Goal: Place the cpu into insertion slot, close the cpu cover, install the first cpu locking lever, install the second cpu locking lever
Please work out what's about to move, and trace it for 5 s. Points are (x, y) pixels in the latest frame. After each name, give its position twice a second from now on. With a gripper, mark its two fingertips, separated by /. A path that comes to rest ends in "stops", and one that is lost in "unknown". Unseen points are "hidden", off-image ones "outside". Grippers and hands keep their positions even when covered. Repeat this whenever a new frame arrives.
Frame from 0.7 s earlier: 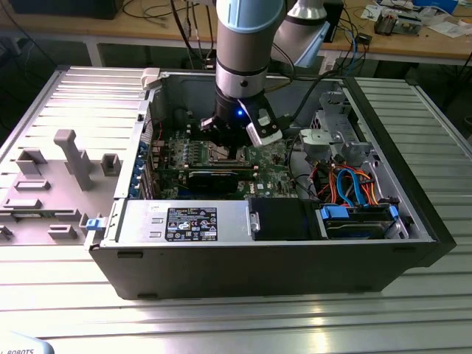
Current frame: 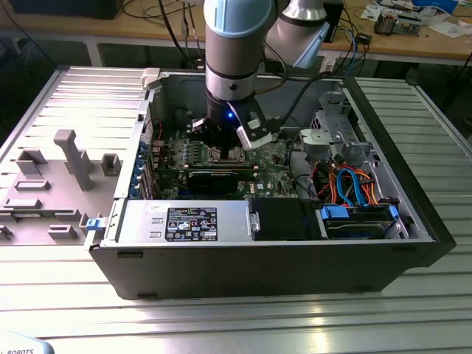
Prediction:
gripper: (225, 156)/(225, 156) (224, 155)/(224, 155) (224, 155)/(223, 155) (224, 155)/(223, 155) (222, 155)/(221, 155) (219, 156)/(219, 156) (218, 157)/(218, 157) (214, 161)/(214, 161) (210, 162)/(210, 162) stops

